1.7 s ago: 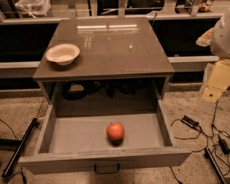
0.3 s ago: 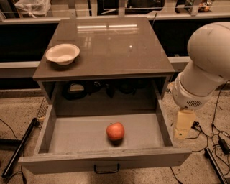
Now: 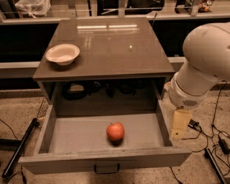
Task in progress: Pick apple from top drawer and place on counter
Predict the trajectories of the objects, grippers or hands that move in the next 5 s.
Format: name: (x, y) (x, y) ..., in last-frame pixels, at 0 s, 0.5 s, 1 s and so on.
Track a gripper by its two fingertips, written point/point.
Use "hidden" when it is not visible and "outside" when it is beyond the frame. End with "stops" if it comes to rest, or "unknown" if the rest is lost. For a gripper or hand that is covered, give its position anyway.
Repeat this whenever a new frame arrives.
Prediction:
red apple: (115, 132) (115, 132) (115, 132) (115, 132) (115, 132) (115, 132) (115, 135) (114, 134) (111, 119) (115, 106) (126, 108)
robot gripper: (174, 143)/(165, 88) (150, 142)/(144, 93) (130, 147)/(126, 102) (124, 148)/(121, 106) (121, 150)/(118, 110) (120, 151)/(118, 114) (120, 152)/(117, 121) (121, 151)/(118, 127) (122, 146)/(121, 132) (124, 146)/(123, 139) (121, 143)/(120, 134)

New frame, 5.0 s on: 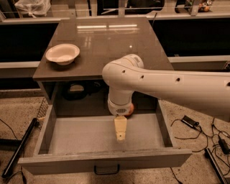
red apple: (126, 108) (134, 104) (135, 104) (134, 109) (133, 114) (134, 114) (130, 114) (125, 118) (126, 110) (130, 96) (133, 78)
robot gripper: (121, 143)/(120, 134) (121, 137)/(120, 116) (125, 132)/(123, 101) (130, 127)/(127, 98) (132, 126)/(129, 99) (133, 126)/(129, 102) (130, 127)/(126, 106) (126, 129)/(122, 112) (127, 122)/(123, 106) (131, 107)/(126, 92) (134, 89)/(130, 74)

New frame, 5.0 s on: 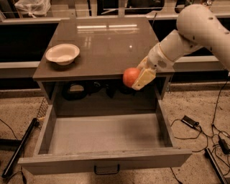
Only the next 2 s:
red apple: (133, 78) (131, 64) (128, 59) (124, 59) (121, 59)
robot gripper: (134, 89)/(130, 74) (131, 75)/(127, 62) (127, 70)/(124, 57) (123, 70)/(121, 57) (120, 69)/(117, 57)

